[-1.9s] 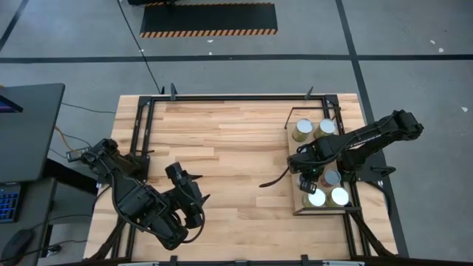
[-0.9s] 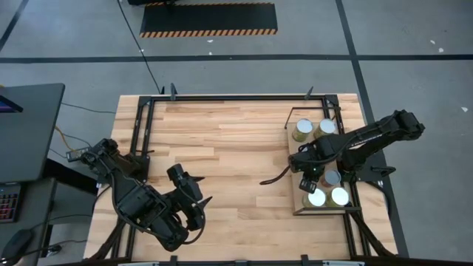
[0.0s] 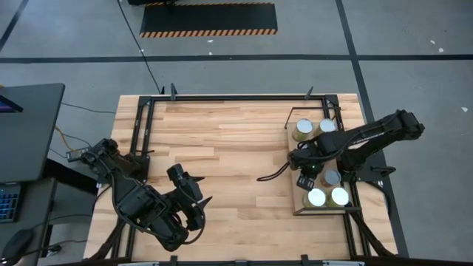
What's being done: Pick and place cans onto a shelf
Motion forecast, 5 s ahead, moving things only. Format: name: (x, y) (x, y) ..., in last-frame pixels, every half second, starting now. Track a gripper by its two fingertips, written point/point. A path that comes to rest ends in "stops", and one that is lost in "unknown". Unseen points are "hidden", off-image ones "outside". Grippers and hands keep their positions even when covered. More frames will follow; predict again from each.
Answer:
robot's left gripper: (204, 179)/(212, 196) (205, 178)/(213, 195) (205, 177)/(213, 194) (205, 177)/(213, 194) (205, 176)/(214, 193) (234, 181)/(239, 199) (263, 169)/(263, 170) (271, 126)/(271, 126) (249, 117)/(249, 117) (225, 124)/(225, 125) (212, 124)/(213, 125)
robot's right gripper: (307, 177)/(307, 176) (319, 191)/(319, 191) (318, 198)/(318, 198) (316, 197)/(316, 197) (314, 197)/(315, 196) (287, 193)/(287, 192) (289, 160)/(289, 159) (295, 146)/(295, 144) (285, 138)/(285, 136) (286, 134)/(286, 132) (287, 134)/(287, 132)

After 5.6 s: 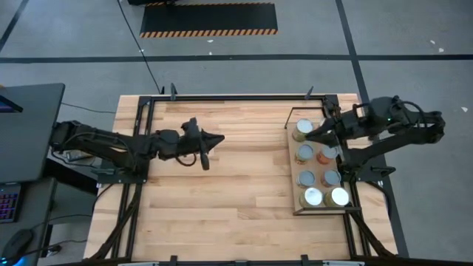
robot's left gripper: (224, 135)/(225, 136) (222, 141)/(223, 142) (194, 144)/(194, 145) (187, 133)/(187, 134) (183, 139)/(183, 140) (183, 146)/(183, 147) stops
robot's right gripper: (304, 139)/(304, 137) (315, 140)/(314, 138) (321, 136)/(320, 134) (340, 125)/(339, 123) (332, 131)/(332, 130) (309, 141)/(309, 139) (298, 145)/(298, 143) (294, 152)/(294, 150) stops

